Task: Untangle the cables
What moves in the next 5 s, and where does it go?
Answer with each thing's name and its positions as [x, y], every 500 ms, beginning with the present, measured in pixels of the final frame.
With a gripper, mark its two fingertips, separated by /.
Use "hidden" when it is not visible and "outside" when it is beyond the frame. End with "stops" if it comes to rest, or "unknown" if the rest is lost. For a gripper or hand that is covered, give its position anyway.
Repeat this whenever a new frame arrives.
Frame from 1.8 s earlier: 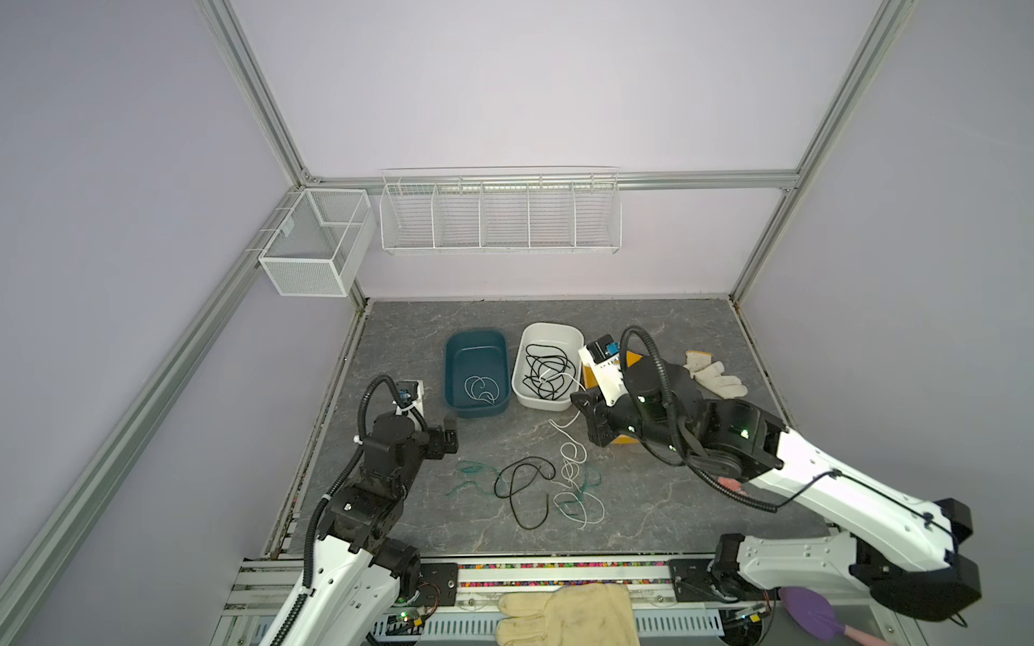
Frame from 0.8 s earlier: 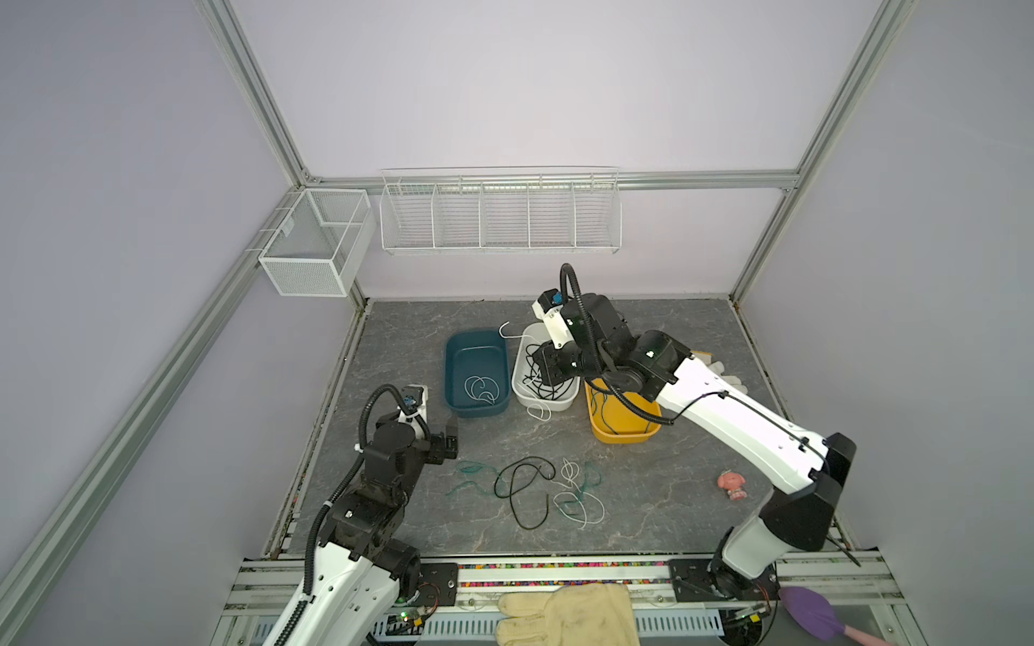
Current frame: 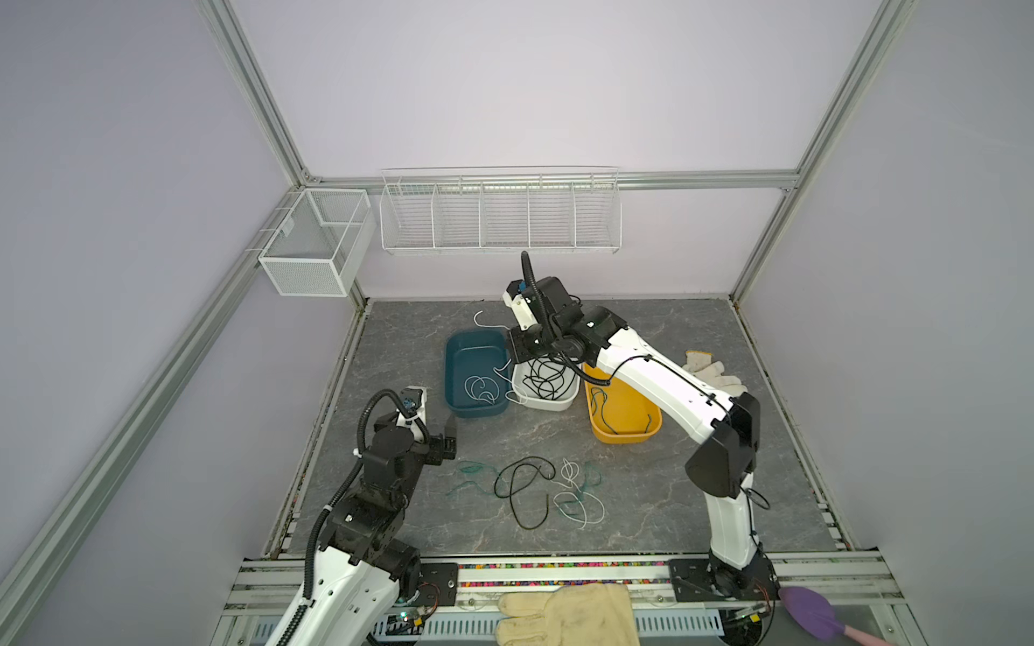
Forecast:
white cable: [501, 359] [488, 359] [479, 362] [483, 369] stops
robot's left gripper: [404, 411]/[452, 416] [404, 410]/[452, 415] [404, 410]/[452, 415] [404, 410]/[452, 415] [405, 410]/[453, 415] [409, 410]/[457, 417] [422, 411]/[468, 422] [430, 412]/[475, 427] stops
robot's right gripper: [507, 342]/[508, 342] [485, 330]/[485, 330] [480, 355]/[482, 355] [484, 365]/[488, 364] [490, 365]/[502, 362] [533, 395]/[558, 385] [582, 460]/[607, 450] [591, 479]/[610, 472] [591, 481]/[602, 477] stops

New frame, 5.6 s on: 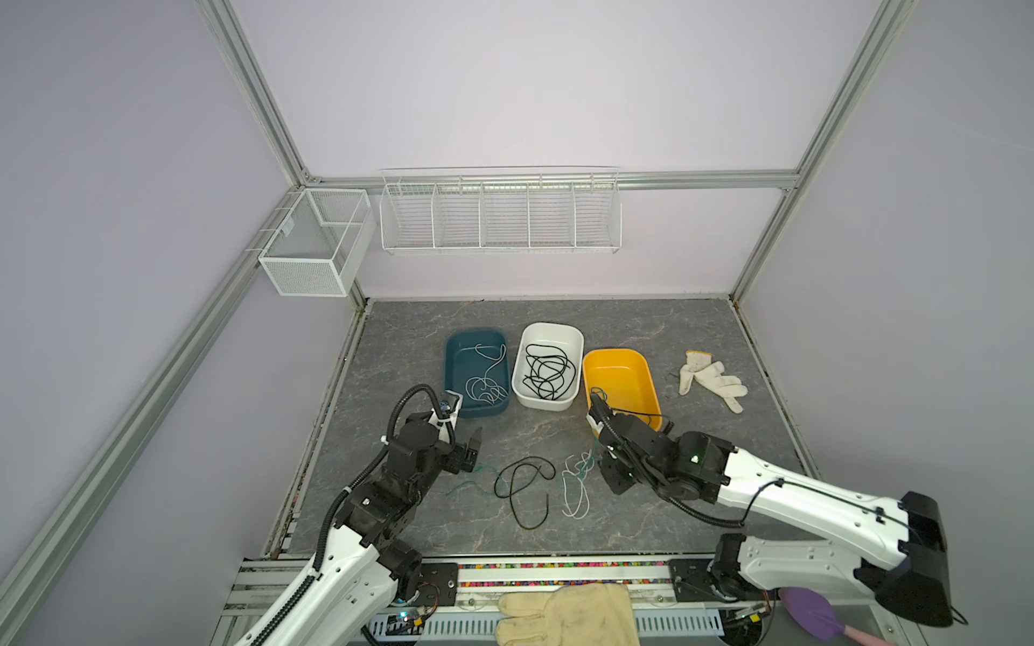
white cable: [577, 488] [567, 468] [558, 449] [553, 442] [551, 443] [546, 443] [538, 446] [527, 443] [497, 426] [493, 429] [495, 445]
green cable: [582, 470] [574, 449] [567, 428] [564, 421] [565, 422] [568, 427] [579, 448] [586, 471] [586, 484] [591, 483] [608, 467]
robot's left gripper: [435, 414]/[479, 430] [459, 408]/[498, 430] [505, 431]/[533, 463] [517, 434]/[548, 464] [527, 436]/[543, 451] [534, 443]/[535, 445] [514, 436]/[515, 437] [486, 412]/[488, 413] [467, 379]/[469, 380] [476, 376]/[478, 377] [496, 409]/[498, 411]
robot's right gripper: [603, 456]/[604, 455] [596, 445]/[597, 444] [591, 417]/[592, 417] [586, 407]/[588, 407] [585, 410]/[586, 409] [587, 411]/[588, 411] [603, 428]/[604, 427] [608, 459]/[610, 459] [610, 475]/[611, 475] [611, 476]/[612, 476] [631, 467]/[632, 467]

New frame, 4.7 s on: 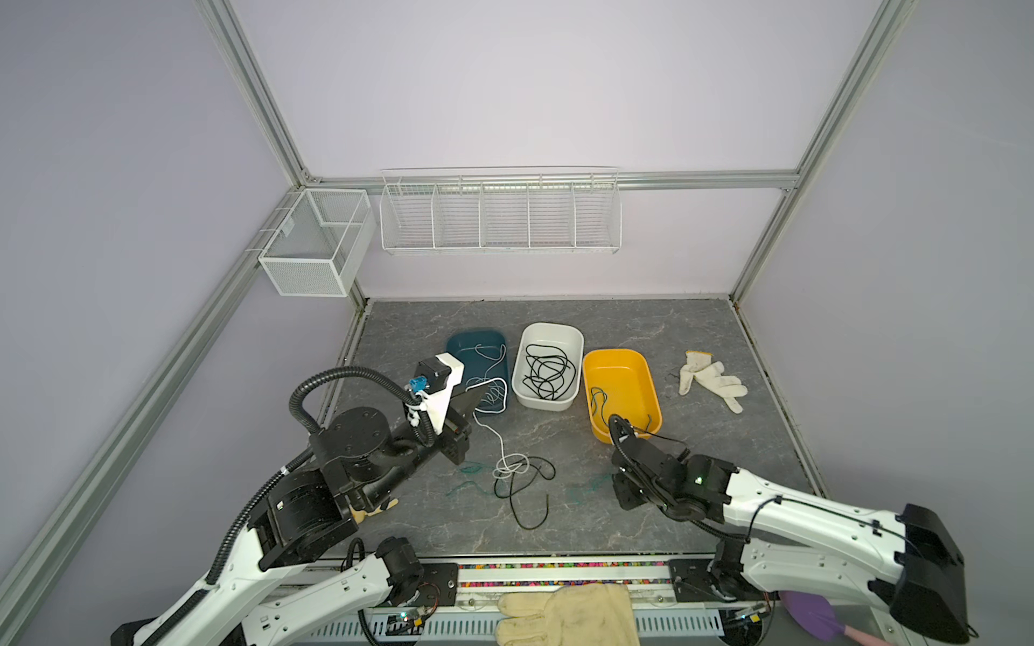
white cable: [501, 436] [501, 455] [517, 481] [518, 483] [519, 484] [519, 484] [519, 484] [519, 484] [519, 484] [518, 484] [507, 476]
green cable: [595, 481] [615, 453] [635, 418] [625, 412] [618, 411] [617, 414] [621, 418] stops
robot's left gripper: [485, 385]/[487, 386] [501, 421]/[502, 423] [505, 444]/[507, 446] [505, 448]/[507, 450] [507, 449]/[508, 451] [507, 450]/[508, 452] [507, 450]/[508, 452] [507, 450]/[508, 452] [507, 450]/[508, 452] [504, 447]/[505, 449] [493, 438]/[494, 440]
robot's right gripper: [617, 475]/[618, 474] [642, 452]/[643, 452] [663, 413]/[664, 413] [648, 402]/[649, 402] [642, 402]/[643, 402] [638, 407]/[640, 407] [636, 406]/[640, 406] [630, 406]/[643, 406] [622, 394]/[657, 395] [634, 411]/[671, 408] [646, 461]/[682, 455]

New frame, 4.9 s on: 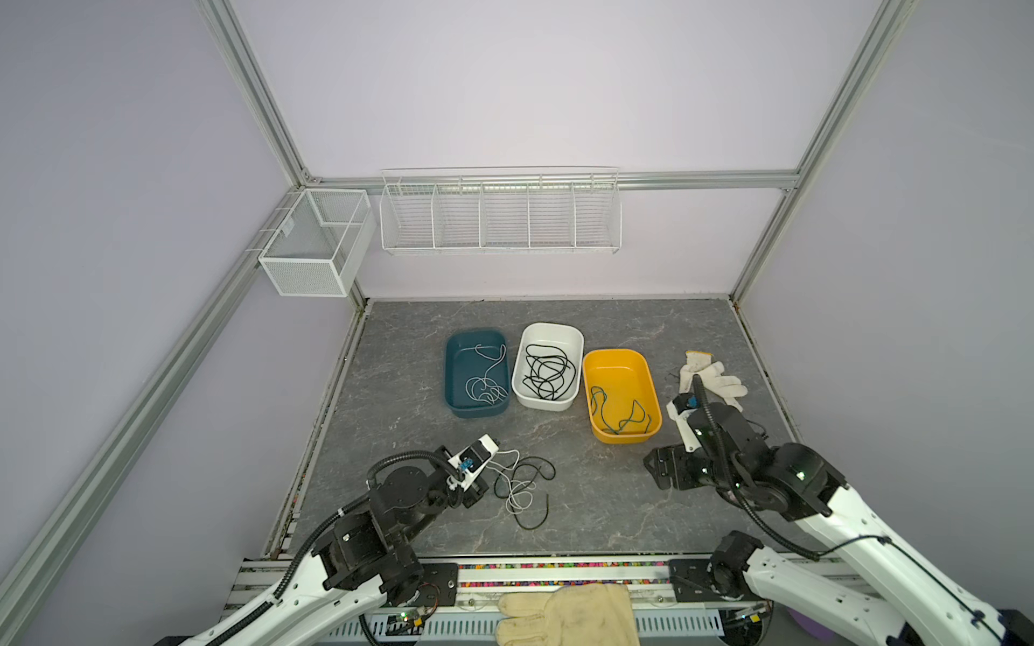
white cable: [514, 480] [478, 460] [491, 426] [493, 390] [489, 366] [487, 359] [486, 365] [486, 375] [486, 383] stops
robot's left gripper: [496, 441]/[497, 442] [471, 416]/[473, 418] [472, 374]/[474, 375] [474, 332]/[476, 334] [470, 316]/[473, 318] [469, 309]/[471, 310] [467, 324]/[469, 325] [473, 346]/[475, 347] [481, 360]/[482, 361] [478, 368]/[480, 369] [473, 368]/[483, 373]
robot's right gripper: [645, 459]/[681, 453] [633, 471]/[669, 461] [623, 485]/[658, 469] [620, 491]/[653, 472] [619, 492]/[653, 472] [618, 496]/[651, 474] [618, 498]/[651, 476] stops

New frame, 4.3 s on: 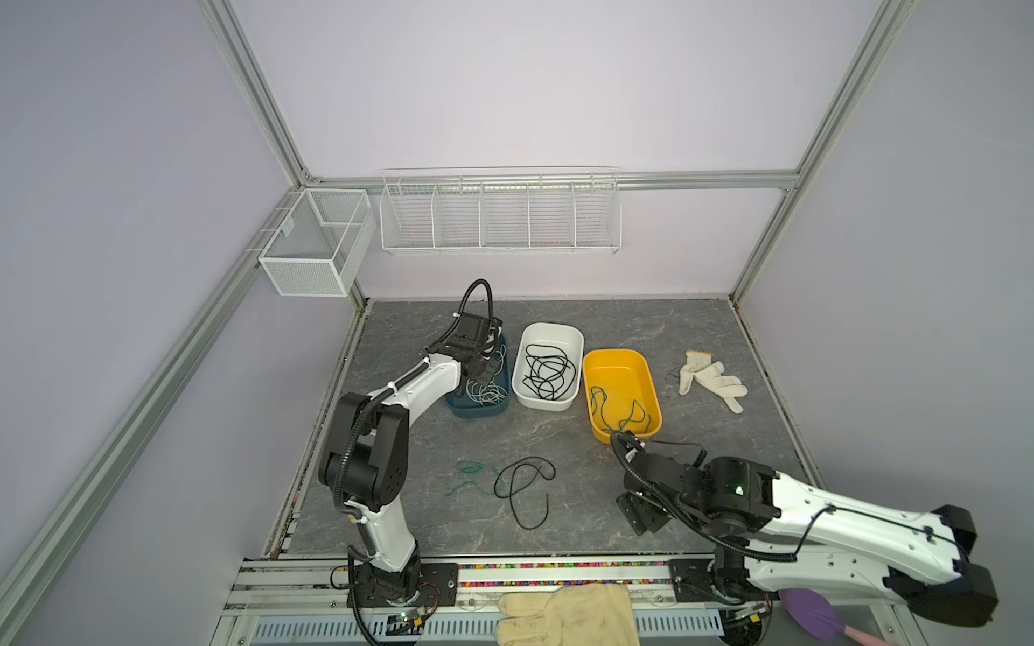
robot's left gripper: [481, 365]/[482, 365] [475, 370]/[482, 374] [466, 362]/[488, 372] [456, 331]/[495, 345] [446, 354]/[490, 364] [459, 401]/[499, 417] [457, 406]/[496, 429] [454, 404]/[493, 429] stops
robot's right gripper: [617, 502]/[649, 478] [617, 505]/[648, 479] [617, 507]/[648, 481] [620, 501]/[653, 475] [630, 487]/[666, 467] [603, 491]/[637, 474] [566, 496]/[599, 481] [526, 501]/[560, 486] [506, 502]/[543, 488] [501, 493]/[533, 490] [505, 486]/[529, 487]

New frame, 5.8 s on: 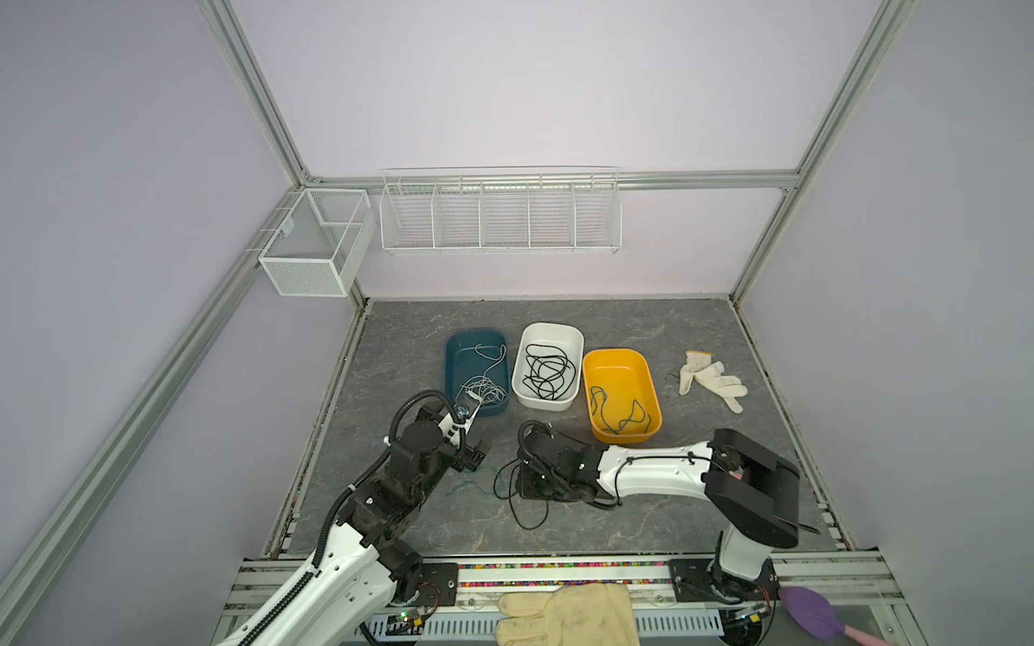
green cable: [475, 478] [478, 478] [489, 481] [507, 478] [524, 475] [538, 472] [542, 471] [544, 470] [547, 475] [547, 471] [549, 465]
black cable: [525, 486] [527, 486] [535, 483] [551, 480] [560, 478] stops
robot's left gripper: [448, 401]/[488, 427] [448, 401]/[488, 427] [448, 401]/[488, 427] [449, 401]/[489, 428] [453, 403]/[492, 430] [480, 414]/[513, 450] [503, 426]/[528, 469] [512, 434]/[533, 479] [521, 442]/[538, 484] [539, 455]/[546, 475] [542, 462]/[546, 474]
robot's right gripper: [515, 483]/[523, 484] [524, 484]/[527, 484] [535, 474]/[536, 474] [556, 462]/[557, 462] [566, 453]/[566, 453] [567, 447]/[568, 447] [571, 439]/[571, 438] [581, 428]/[581, 428] [576, 433]/[577, 432] stops

